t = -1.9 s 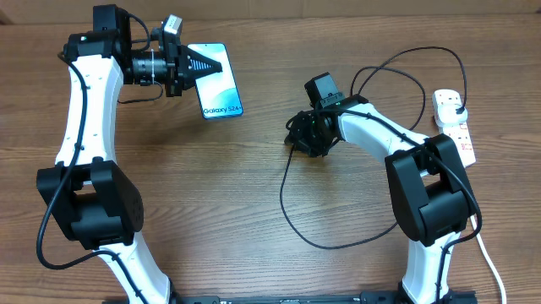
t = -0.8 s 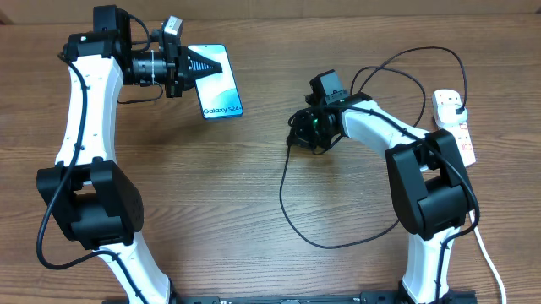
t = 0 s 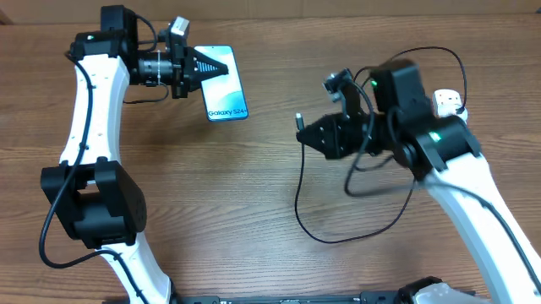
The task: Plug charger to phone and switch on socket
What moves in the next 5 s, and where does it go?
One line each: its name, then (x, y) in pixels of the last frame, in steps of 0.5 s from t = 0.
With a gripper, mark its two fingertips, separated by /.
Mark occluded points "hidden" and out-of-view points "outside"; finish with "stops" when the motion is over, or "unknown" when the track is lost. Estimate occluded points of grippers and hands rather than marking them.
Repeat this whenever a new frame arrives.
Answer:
Galaxy smartphone: (221, 83) (236, 83) (245, 81) (253, 81) (256, 83) (260, 85) (264, 87) stops
black charger cable: (378, 140) (374, 142) (369, 144) stops
robot's left gripper: (227, 69)/(227, 69) (242, 64)/(242, 64) (254, 65)/(254, 65) (261, 67)/(261, 66) (264, 68)/(264, 68) (273, 72)/(273, 72) stops
robot's right gripper: (301, 136)/(301, 136) (278, 166)/(278, 166) (264, 158)/(264, 158) (263, 152)/(263, 152) stops

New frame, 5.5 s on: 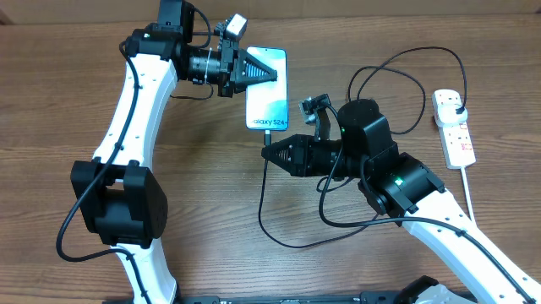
Galaxy smartphone: (266, 89) (268, 89) (269, 89) (266, 90) (257, 95) (245, 105) (232, 113) (224, 122) (220, 130) (219, 133) (217, 137)
black charger cable: (365, 144) (365, 144) (366, 144) (365, 145) (363, 146) (360, 148) (356, 149) (353, 151) stops
robot's left gripper: (275, 74)/(275, 74) (277, 75)/(277, 75) (278, 75)/(278, 75) (278, 75)/(278, 75) (267, 77)/(268, 77) (249, 98)/(249, 98) (241, 103)/(241, 103) (220, 113)/(220, 113) (222, 123)/(223, 122) (218, 129)/(224, 126) (216, 131)/(223, 128)
robot's right gripper: (265, 152)/(265, 152) (265, 152)/(265, 152) (269, 150)/(269, 150) (270, 149)/(270, 149) (272, 147)/(285, 147) (275, 156)/(296, 157) (280, 162)/(304, 163) (281, 161)/(305, 163) stops

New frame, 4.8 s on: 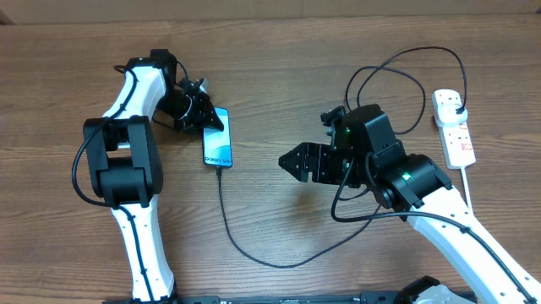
robot's left gripper: (216, 131)/(223, 128) (215, 132)/(225, 127) (212, 132)/(223, 128) (205, 133)/(218, 129) (196, 133)/(209, 130) (173, 83)/(190, 80) (148, 82)/(192, 74) stops
robot's right gripper: (283, 162)/(308, 164) (283, 162)/(308, 164) (283, 163)/(308, 164) (283, 163)/(309, 165) (285, 166)/(311, 169) (303, 171)/(316, 173) (386, 155)/(386, 155) (481, 133)/(481, 133) (503, 118)/(503, 118) (491, 120)/(491, 120) (477, 126)/(477, 126)

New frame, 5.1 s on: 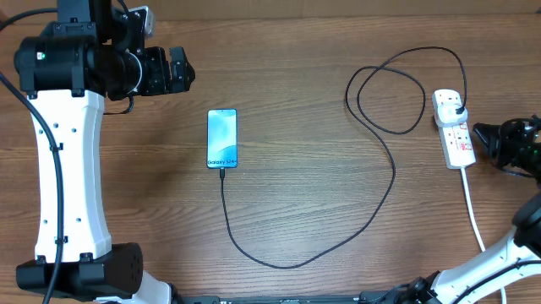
robot's right gripper: (477, 126)/(477, 126) (469, 121)/(469, 121) (466, 123)/(466, 123) (465, 124)/(465, 124) (464, 125)/(464, 125) (463, 125)/(463, 125) (460, 127)/(460, 127) (507, 130)/(507, 130) (488, 88)/(488, 88) (401, 102)/(401, 102) (396, 150)/(414, 150)

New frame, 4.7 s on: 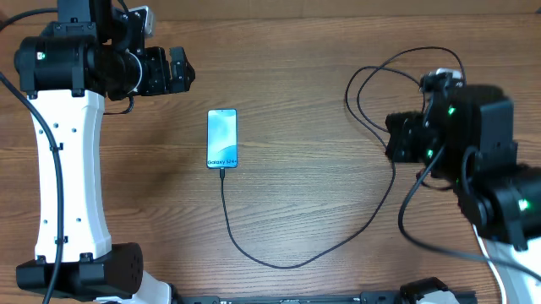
robot's left gripper: (147, 82)/(193, 75) (147, 82)/(193, 75) (147, 82)/(193, 75) (147, 82)/(193, 75) (147, 82)/(192, 75) (147, 82)/(192, 75) (147, 82)/(192, 75) (147, 82)/(193, 75) (147, 82)/(193, 75) (147, 82)/(193, 75) (131, 97)/(183, 93)
robot's right gripper: (391, 122)/(391, 123) (382, 161)/(434, 161) (377, 160)/(430, 161) (392, 106)/(444, 108) (402, 143)/(451, 139) (396, 162)/(443, 156) (391, 165)/(437, 160) (381, 171)/(423, 167) stops

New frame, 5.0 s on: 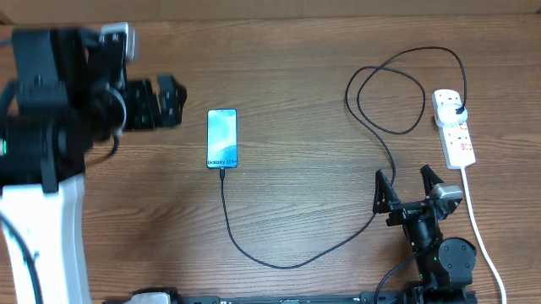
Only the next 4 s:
robot's left gripper: (131, 97)/(183, 93) (110, 165)/(166, 160) (119, 167)/(171, 164) (138, 168)/(186, 169) (138, 175)/(184, 173) (140, 180)/(185, 177) stops

